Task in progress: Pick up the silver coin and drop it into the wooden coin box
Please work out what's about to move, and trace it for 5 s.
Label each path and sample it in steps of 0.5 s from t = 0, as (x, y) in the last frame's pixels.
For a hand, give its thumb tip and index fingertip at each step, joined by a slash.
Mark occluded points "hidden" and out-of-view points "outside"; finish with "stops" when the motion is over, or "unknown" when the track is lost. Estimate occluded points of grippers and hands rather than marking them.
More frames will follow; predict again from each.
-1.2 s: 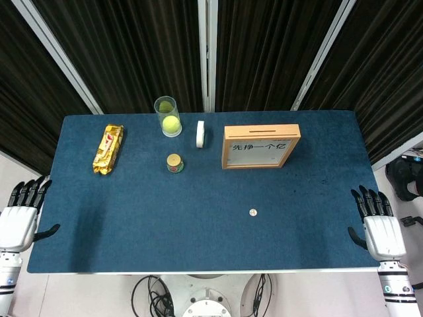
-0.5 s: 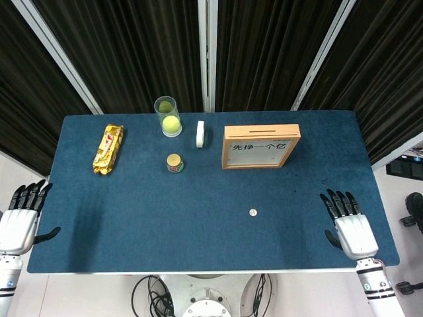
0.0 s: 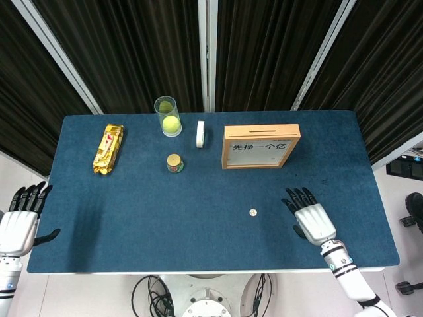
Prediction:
silver coin: (253, 212) (253, 212) (253, 212) (253, 212) (253, 212) (254, 214) (256, 215) (257, 216) (257, 216) (258, 214) (260, 200)
right robot hand: (294, 226)/(282, 200) (275, 222)/(264, 202) (265, 220)/(256, 205) (260, 219)/(253, 208) (258, 218)/(252, 210) (257, 217)/(253, 211) (257, 218)/(252, 209) (257, 218)/(251, 205) (257, 218)/(254, 210) (258, 216)/(256, 211) (261, 202)/(259, 197)

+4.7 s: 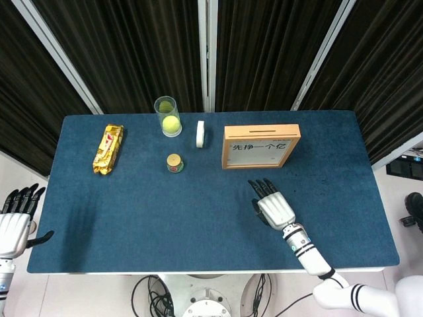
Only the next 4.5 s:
silver coin: (258, 213) (261, 192) (267, 146) (268, 119) (269, 124) (267, 130) (266, 132) (266, 134) (255, 150) (249, 160)
right robot hand: (258, 215)/(256, 210) (263, 193)/(261, 189) (268, 149)/(267, 143) (268, 122)/(268, 116) (269, 127)/(269, 121) (267, 132)/(268, 127) (267, 135)/(267, 130) (266, 134)/(267, 129) (266, 132)/(265, 112) (266, 131)/(264, 102)

